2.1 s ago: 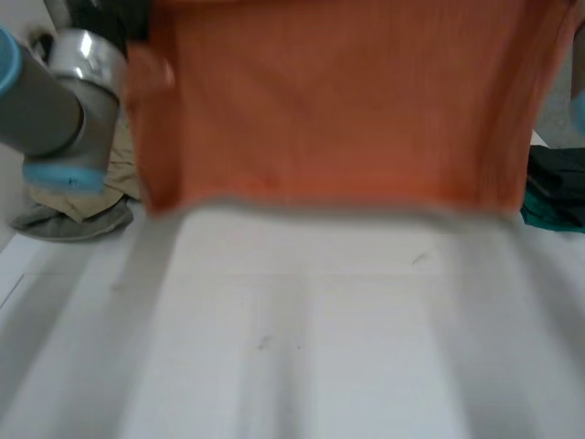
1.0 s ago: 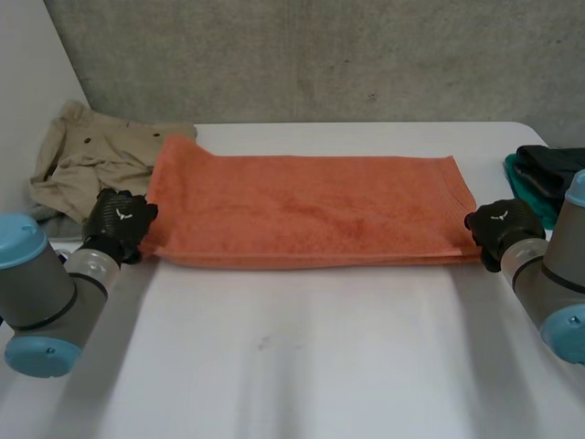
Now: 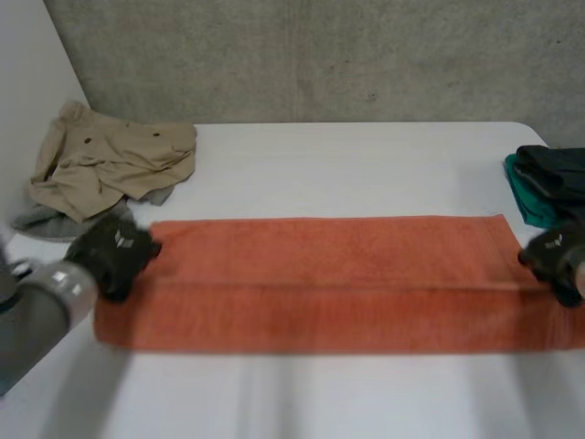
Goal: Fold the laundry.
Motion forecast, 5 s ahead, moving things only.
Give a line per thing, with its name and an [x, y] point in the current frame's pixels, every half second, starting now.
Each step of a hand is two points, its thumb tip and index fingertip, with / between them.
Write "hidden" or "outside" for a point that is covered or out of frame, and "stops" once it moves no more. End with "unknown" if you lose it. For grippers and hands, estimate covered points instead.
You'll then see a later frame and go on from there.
orange towel: [334, 284] [341, 261] [342, 258] [366, 258] [369, 263] [330, 273] [314, 280] [305, 284] [304, 280] [301, 273] [298, 267]
left robot hand: [126, 289]/[159, 249] [181, 212]/[199, 170] [197, 219]/[217, 156] [193, 230]/[214, 150] [187, 230]/[209, 145] [197, 238]/[219, 153] [212, 234]/[236, 145] [258, 286]/[267, 203] [291, 308]/[308, 226] [304, 281]/[346, 193] [316, 254]/[385, 160]
right robot hand: [561, 298]/[523, 261] [505, 200]/[490, 158] [522, 225]/[508, 182] [512, 239]/[489, 200] [416, 218]/[379, 165] [404, 257]/[367, 195] [372, 271]/[338, 202] [348, 299]/[318, 228] [353, 306]/[329, 245] [333, 308]/[307, 253] [313, 310]/[285, 262]

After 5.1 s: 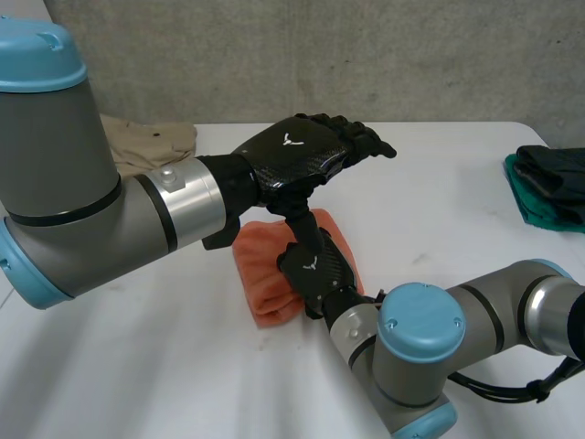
orange towel: [297, 265] [410, 221] [523, 178] [569, 160] stops
khaki shorts: [110, 159] [110, 159] [110, 159] [110, 159] [110, 159] [114, 159] [128, 179] [134, 188] [177, 136] [256, 177] [335, 310]
left robot hand: [318, 249]/[393, 154] [323, 231]/[399, 127] [327, 213]/[404, 100] [248, 203]/[307, 102] [113, 198]/[140, 125] [69, 153]/[79, 107] [284, 208]/[295, 173] [165, 188]/[183, 126] [172, 116]/[191, 76] [250, 143]/[269, 94] [271, 313]/[296, 226]
right robot hand: [309, 311]/[281, 263] outside outside outside [428, 218]/[394, 128] [428, 246]/[393, 160] [463, 239]/[440, 148] [469, 247]/[448, 159] [472, 251]/[451, 164] [478, 250]/[458, 163] [471, 269]/[445, 181]

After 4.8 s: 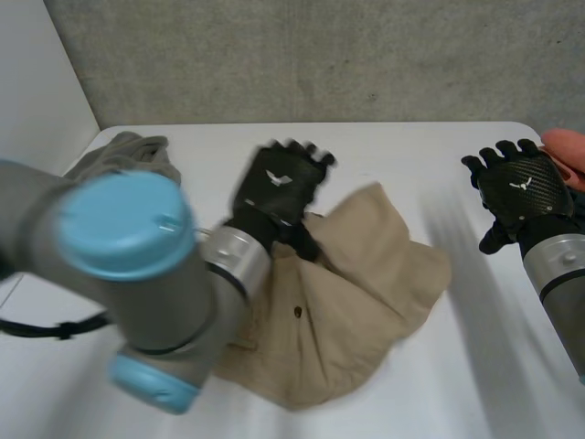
khaki shorts: [327, 298] [346, 327] [349, 325] [257, 272] [306, 291] [306, 260] [306, 229] [310, 205] [320, 190] [333, 261] [332, 295]
left robot hand: [314, 255]/[331, 160] [207, 401]/[243, 325] [219, 342]/[245, 288] [242, 179]/[263, 124] [359, 292]/[399, 219] [292, 239]/[321, 179] [226, 185]/[243, 138] [194, 166]/[205, 127] [216, 196]/[227, 159] [211, 313]/[234, 268] [218, 294]/[255, 238]
right robot hand: [483, 249]/[464, 160] [453, 298]/[417, 211] [453, 295]/[419, 209] [470, 275]/[449, 185] [496, 244]/[481, 163] [494, 208]/[475, 144] [491, 171]/[470, 125] [475, 163]/[453, 128] [438, 198]/[420, 163] [459, 321]/[427, 286] [458, 341]/[425, 305]

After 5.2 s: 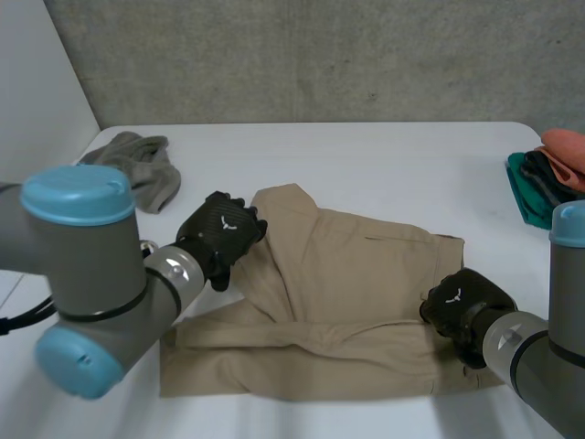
khaki shorts: [331, 309] [329, 308] [328, 307] [330, 302] [336, 296] [343, 288] [349, 279] [333, 282] [302, 291] stops
left robot hand: [221, 286]/[263, 226] [209, 319]/[251, 254] [197, 353]/[239, 282] [202, 340]/[241, 281] [219, 300]/[253, 255] [236, 270]/[269, 207] [254, 241]/[284, 160] [245, 220]/[270, 128] [219, 207]/[238, 106] [255, 291]/[271, 204] [265, 292]/[286, 207]
right robot hand: [457, 349]/[424, 313] [456, 349]/[423, 312] [455, 349]/[422, 311] [470, 336]/[436, 298] [491, 317]/[457, 278] [495, 308]/[468, 267] [498, 298]/[479, 256] [406, 300]/[387, 266] [249, 308]/[227, 290] [336, 294]/[309, 237] [371, 287]/[337, 211]

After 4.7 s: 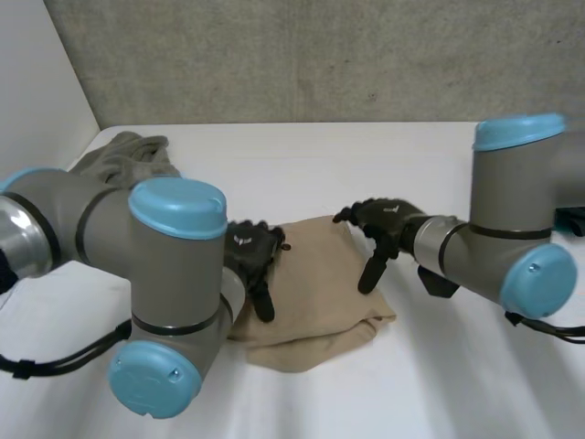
orange towel: hidden [569, 160] [569, 160] [569, 160] [568, 162] [568, 176] stops
khaki shorts: [302, 291] [302, 291] [302, 291] [300, 261] [514, 59] [567, 145] stops
gray towel: [101, 190] [101, 190] [101, 190] [101, 190] [101, 190] hidden hidden [101, 190] [120, 195] [224, 264] [293, 310]
left robot hand: [267, 317]/[282, 235] [264, 280]/[287, 194] [325, 252]/[406, 152] [319, 240]/[411, 141] [329, 185]/[423, 51] [334, 207]/[420, 85] [334, 205]/[421, 82] [115, 114]/[120, 29] [119, 218]/[126, 180] [213, 262]/[236, 200] [251, 306]/[280, 224]
right robot hand: [364, 290]/[335, 219] [375, 286]/[338, 207] [333, 349]/[283, 263] [320, 283]/[295, 230] [553, 73]/[543, 32] outside outside [496, 132]/[471, 30] [445, 263]/[406, 182] [452, 269]/[416, 186] [434, 293]/[399, 212]

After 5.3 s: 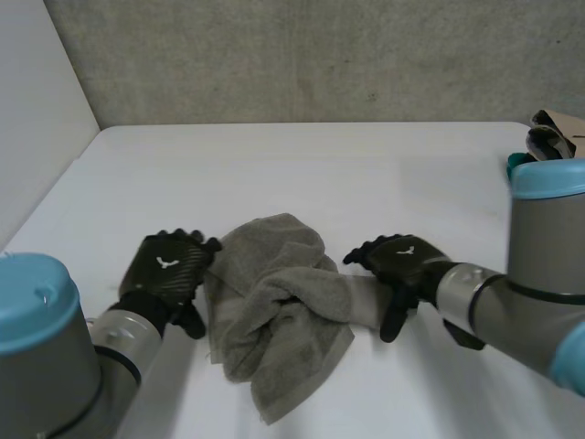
gray towel: [291, 309] [285, 300] [315, 279] [311, 253] [301, 218] [291, 227] [279, 249] [282, 249] [295, 234] [310, 221] [315, 233]
left robot hand: [198, 334]/[218, 244] [205, 303]/[234, 229] [207, 366]/[242, 285] [252, 303]/[274, 237] [214, 181]/[224, 147] [196, 220]/[206, 177] [162, 264]/[184, 212] [163, 285]/[195, 240] [169, 228]/[188, 198] [127, 162]/[140, 137] [102, 147]/[115, 123]
right robot hand: [387, 338]/[346, 261] [378, 228]/[359, 195] [403, 177]/[384, 145] [409, 158]/[389, 124] [411, 166]/[393, 127] [420, 228]/[402, 191] [433, 267]/[414, 232] [431, 276]/[410, 239] [448, 252]/[426, 215] [492, 177]/[469, 143] [517, 133]/[490, 102]

